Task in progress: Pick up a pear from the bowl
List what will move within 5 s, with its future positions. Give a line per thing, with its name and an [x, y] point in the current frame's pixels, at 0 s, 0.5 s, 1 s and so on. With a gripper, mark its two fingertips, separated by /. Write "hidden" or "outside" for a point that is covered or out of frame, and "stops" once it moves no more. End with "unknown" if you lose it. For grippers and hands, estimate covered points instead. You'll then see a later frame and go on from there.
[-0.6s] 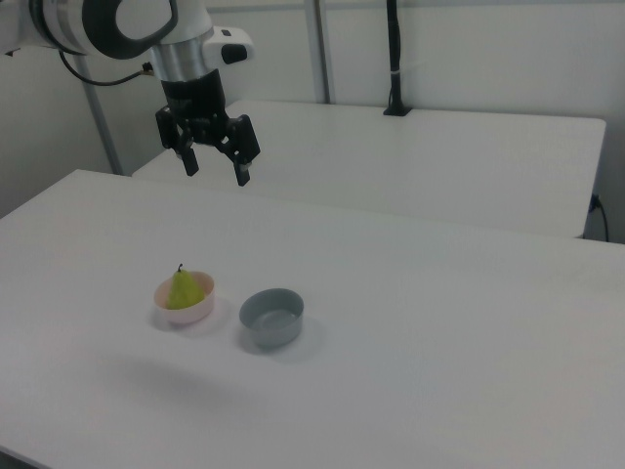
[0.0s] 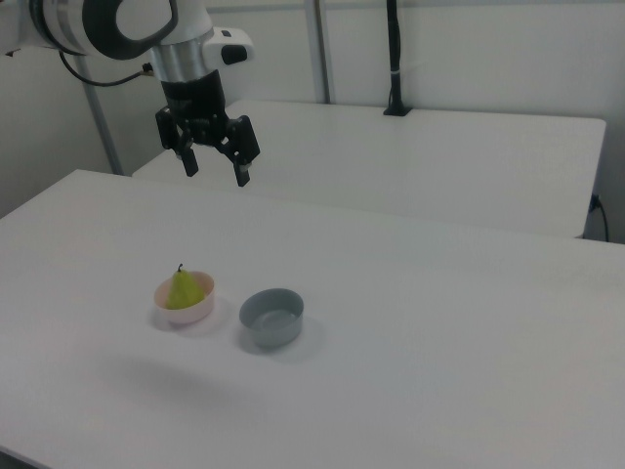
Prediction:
green pear: [185, 293] [185, 293] [185, 293] [185, 293] [185, 293] [185, 293] [184, 293] [184, 294] [184, 271] [185, 237] [211, 215]
gripper: [243, 183]/[197, 174] [243, 183]/[196, 175] [245, 186]/[191, 185] [205, 214]/[153, 215] [193, 251]/[147, 250] [201, 279]/[157, 279] [202, 293]/[159, 293] [199, 297]/[170, 297] [200, 284]/[170, 284] [200, 239]/[169, 238] [210, 200]/[177, 198]

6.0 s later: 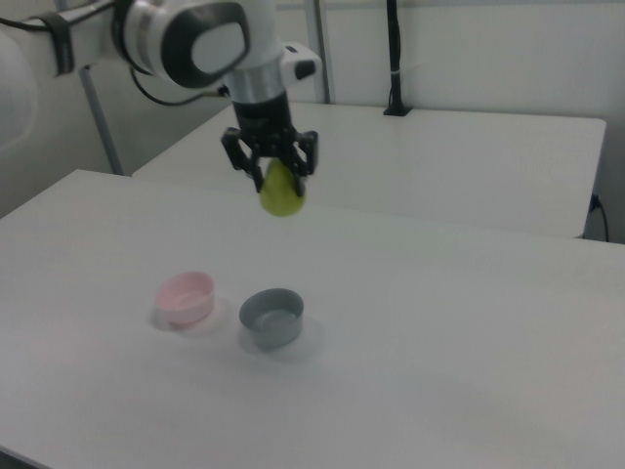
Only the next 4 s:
green pear: [281, 189] [323, 231] [365, 274] [369, 291] [371, 302] stops
gripper: [301, 193]/[265, 191] [351, 235]/[317, 232] [384, 282]/[353, 276] [386, 308]/[356, 299] [392, 304]/[351, 292] [375, 256]/[330, 242] [321, 207]/[274, 188] [272, 194]/[227, 179] [242, 182]/[197, 171]

